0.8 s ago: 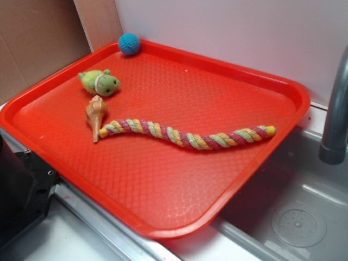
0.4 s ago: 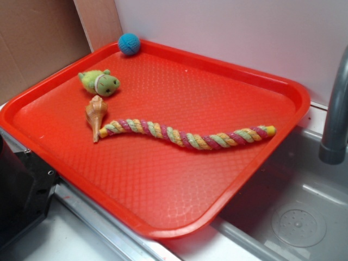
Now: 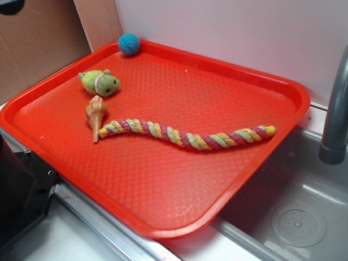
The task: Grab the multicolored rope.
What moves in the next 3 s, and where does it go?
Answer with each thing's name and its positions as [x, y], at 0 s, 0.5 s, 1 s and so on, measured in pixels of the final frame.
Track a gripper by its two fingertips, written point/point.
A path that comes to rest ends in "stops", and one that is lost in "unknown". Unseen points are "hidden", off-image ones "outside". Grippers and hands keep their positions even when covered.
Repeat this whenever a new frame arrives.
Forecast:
multicolored rope: [188, 139] [188, 139] [188, 139] [188, 139] [189, 139] [180, 120] [172, 101]
robot's right gripper: outside/[21, 6] [80, 12]/[67, 36] [142, 54]/[124, 79] [166, 99]/[144, 123] [174, 123]/[153, 146] [171, 127]/[159, 140] [152, 107]/[146, 119]

